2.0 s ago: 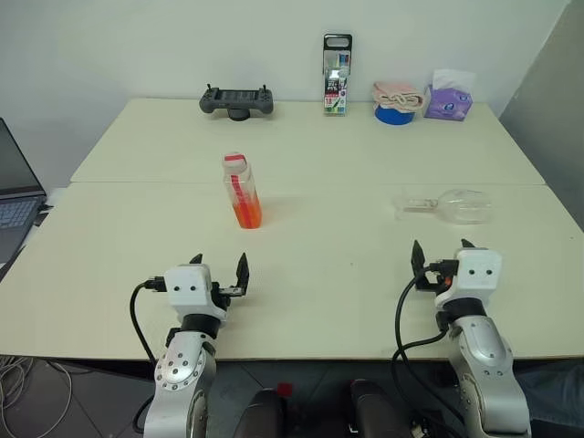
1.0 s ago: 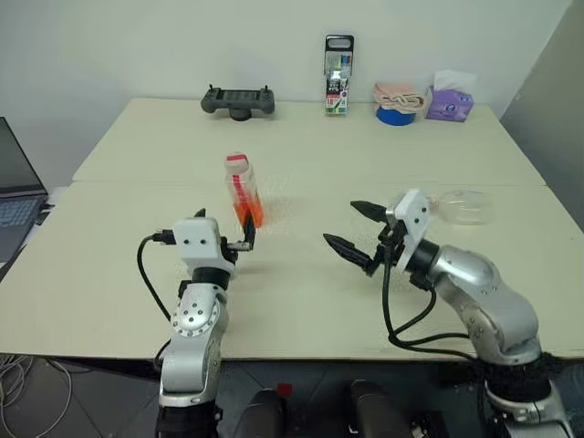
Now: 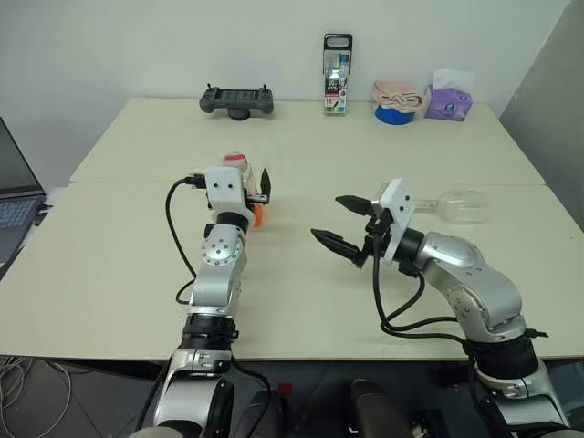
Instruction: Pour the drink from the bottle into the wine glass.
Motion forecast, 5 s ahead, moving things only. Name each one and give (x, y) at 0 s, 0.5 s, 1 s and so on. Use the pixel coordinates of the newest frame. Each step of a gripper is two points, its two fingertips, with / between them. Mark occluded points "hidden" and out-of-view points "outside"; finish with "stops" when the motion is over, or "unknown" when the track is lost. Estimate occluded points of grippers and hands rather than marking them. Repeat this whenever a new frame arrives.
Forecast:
clear bottle of orange drink: (243, 193) (243, 193) (256, 201) (304, 236) (324, 250) (323, 249) (335, 265) (343, 276) (336, 262) (329, 247) (331, 245)
bottle cap with red stripe: (235, 162) (235, 162) (251, 169) (303, 205) (324, 217) (325, 217) (340, 235) (348, 246) (340, 231) (332, 217) (332, 214)
left gripper: (224, 168)/(266, 168) (225, 166)/(266, 166) (244, 174)/(269, 176) (296, 206)/(325, 223) (315, 217)/(342, 244) (315, 216)/(341, 243) (332, 232)/(359, 261) (341, 243)/(364, 278) (332, 230)/(357, 262) (322, 218)/(350, 245) (322, 215)/(350, 242)
right gripper: (310, 230)/(335, 198) (309, 231)/(334, 200) (311, 225)/(336, 193) (312, 212)/(338, 180) (303, 228)/(330, 199) (309, 224)/(328, 203) (328, 245)/(339, 220) (342, 272)/(336, 232) (329, 246)/(342, 215) (316, 221)/(348, 198) (315, 219)/(340, 199)

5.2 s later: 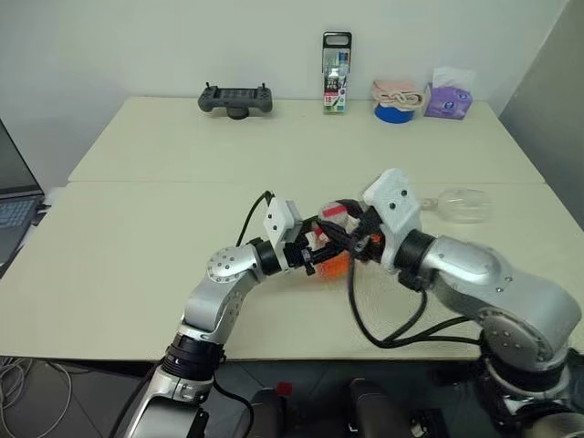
clear bottle of orange drink: (332, 245) (342, 260) (342, 261) (335, 251) (333, 249) (333, 251) stops
bottle cap with red stripe: (333, 214) (344, 232) (344, 232) (335, 221) (335, 219) (335, 220) (334, 221) stops
left gripper: (323, 215)/(351, 243) (336, 231)/(363, 260) (337, 232)/(365, 261) (327, 223)/(355, 251) (326, 222)/(352, 249) stops
right gripper: (317, 221)/(335, 201) (329, 254)/(337, 218) (331, 267)/(329, 218) (312, 235)/(335, 195) (307, 224)/(339, 192) (313, 230)/(345, 198) (310, 227)/(341, 195) (306, 221)/(338, 191) (310, 224)/(344, 195) (313, 231)/(344, 200) (307, 227)/(336, 201)

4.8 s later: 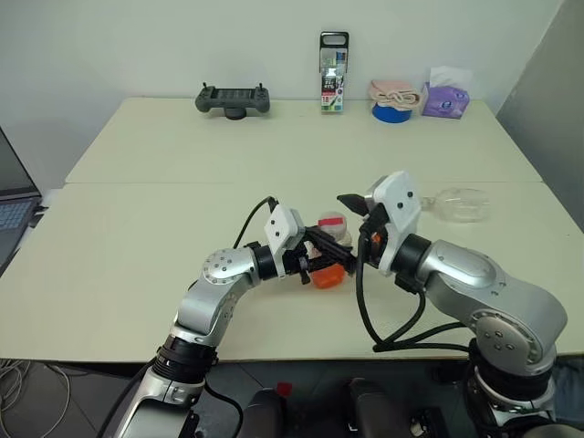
clear bottle of orange drink: (329, 253) (329, 253) (335, 255) (335, 254) (330, 249) (332, 238) (331, 238) (251, 194) (206, 189) (203, 188) (201, 189)
bottle cap with red stripe: (332, 224) (332, 224) (339, 226) (339, 224) (380, 195) (442, 258) (455, 263) hidden (455, 266) stops
left gripper: (323, 225)/(349, 252) (323, 225)/(349, 252) (328, 227)/(355, 253) (328, 225)/(357, 251) (324, 221)/(354, 244) (325, 211)/(356, 232) (324, 211)/(355, 232) (236, 170)/(267, 179) (191, 164)/(220, 170) (189, 164)/(218, 169) (181, 182)/(221, 188)
right gripper: (306, 229)/(337, 197) (309, 224)/(334, 206) (315, 230)/(331, 211) (317, 234)/(325, 211) (358, 197)/(372, 180) (426, 253)/(450, 250) (437, 248)/(470, 245) (314, 241)/(339, 210) (277, 243)/(300, 210) (287, 242)/(310, 210) (292, 241)/(316, 211)

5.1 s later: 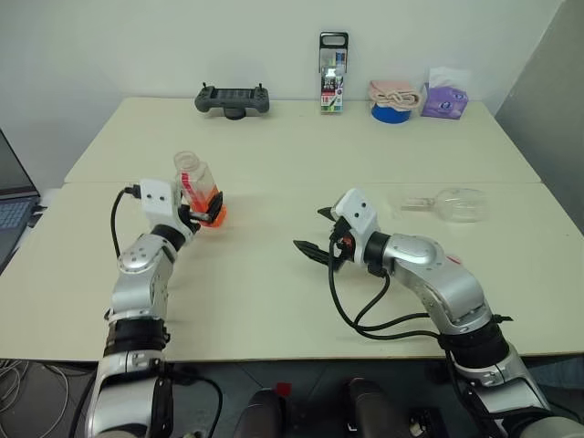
clear bottle of orange drink: (201, 190) (204, 189) (198, 191) (189, 194) (182, 197) (178, 199) (184, 195) (182, 196) (184, 196) stops
bottle cap with red stripe: (452, 264) (458, 266) hidden hidden hidden (433, 256) (437, 259) (435, 258) (436, 259) stops
clear wine glass: (443, 204) (446, 206) (441, 205) (419, 192) (390, 172) (358, 164) (319, 193) (311, 202) (311, 205) stops
left gripper: (180, 185)/(222, 192) (245, 236)/(274, 256) (299, 246)/(322, 277) (294, 244)/(318, 275) (274, 247)/(299, 276) (253, 250)/(280, 276) (235, 254)/(265, 277) (241, 254)/(269, 283) (224, 245)/(256, 270) (190, 228)/(230, 245) (151, 193)/(197, 204)
right gripper: (293, 241)/(317, 211) (349, 227)/(374, 220) (398, 205)/(415, 216) (396, 190)/(407, 201) (369, 183)/(380, 189) (341, 184)/(352, 184) (312, 210)/(325, 207) (303, 217)/(317, 216) (309, 236)/(326, 226) (329, 245)/(348, 220) (361, 191)/(371, 149)

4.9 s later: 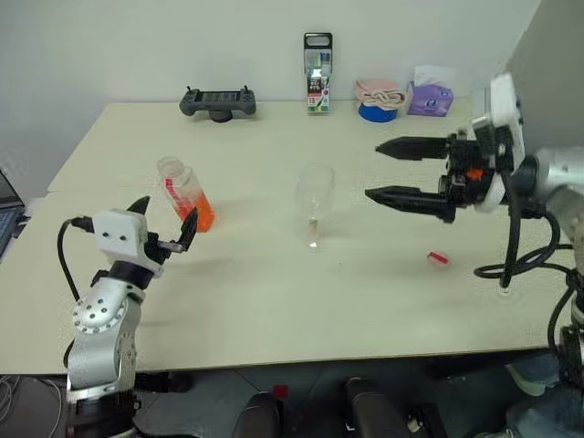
clear bottle of orange drink: (186, 195) (192, 193) (191, 193) (197, 186) (218, 167) (238, 147) (257, 137) (267, 136) (277, 135) (279, 134) (281, 128)
left gripper: (149, 196)/(196, 207) (159, 181)/(202, 191) (169, 167)/(213, 173) (184, 164)/(225, 172) (211, 146)/(245, 160) (238, 128)/(266, 148) (266, 118)/(284, 137) (280, 129)/(295, 129) (294, 140)/(306, 120) (296, 141)/(308, 120) (298, 137)/(311, 115)
right gripper: (365, 192)/(375, 149) (345, 190)/(354, 149) (342, 194)/(353, 153) (346, 194)/(360, 156) (358, 197)/(378, 164) (369, 200)/(395, 172) (372, 201)/(400, 176) (367, 201)/(395, 176) (361, 202)/(391, 177) stops

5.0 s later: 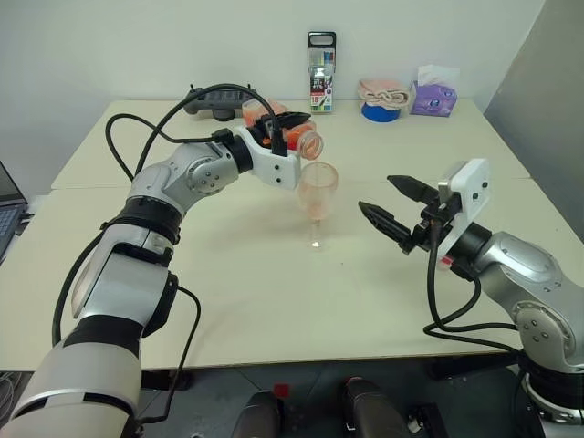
clear bottle of orange drink: (281, 128) (280, 128) (278, 123) (278, 123) (278, 123) (279, 124) (255, 119) (215, 168) (207, 190) (203, 194) (199, 197)
left gripper: (298, 137)/(311, 115) (297, 139)/(310, 118) (297, 135)/(310, 113) (297, 135)/(309, 113) (297, 136)/(309, 115) (297, 135)/(309, 113) (259, 91)/(282, 115) (199, 143)/(229, 147) (191, 167)/(220, 169) (184, 174)/(219, 177) (179, 183)/(219, 186)
right gripper: (358, 203)/(387, 177) (359, 201)/(388, 177) (363, 211)/(391, 186) (360, 224)/(387, 198) (354, 224)/(381, 198) (349, 220)/(377, 193) (337, 174)/(368, 145) (285, 153)/(312, 122) (282, 165)/(306, 133) (284, 170)/(307, 137) (286, 174)/(308, 141)

